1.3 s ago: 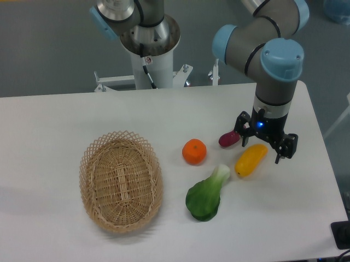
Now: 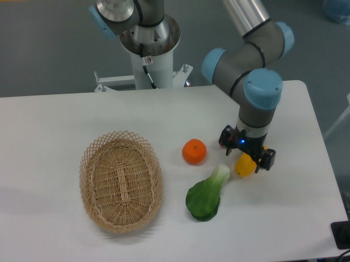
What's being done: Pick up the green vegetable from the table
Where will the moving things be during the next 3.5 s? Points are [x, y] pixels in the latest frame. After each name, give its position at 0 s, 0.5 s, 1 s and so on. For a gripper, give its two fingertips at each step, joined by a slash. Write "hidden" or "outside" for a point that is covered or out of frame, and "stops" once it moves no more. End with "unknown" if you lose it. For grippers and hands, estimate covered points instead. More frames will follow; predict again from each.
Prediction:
green bok choy: [206, 195] [206, 195] [206, 195] [206, 195] [206, 195] [207, 197] [209, 203] [212, 210]
gripper: [257, 170]/[230, 154] [243, 169]/[218, 154] [234, 174]/[209, 160] [234, 178]/[210, 164] [233, 181]/[211, 168] [229, 178]/[217, 172] [232, 180]/[223, 175] [234, 189]/[223, 184]

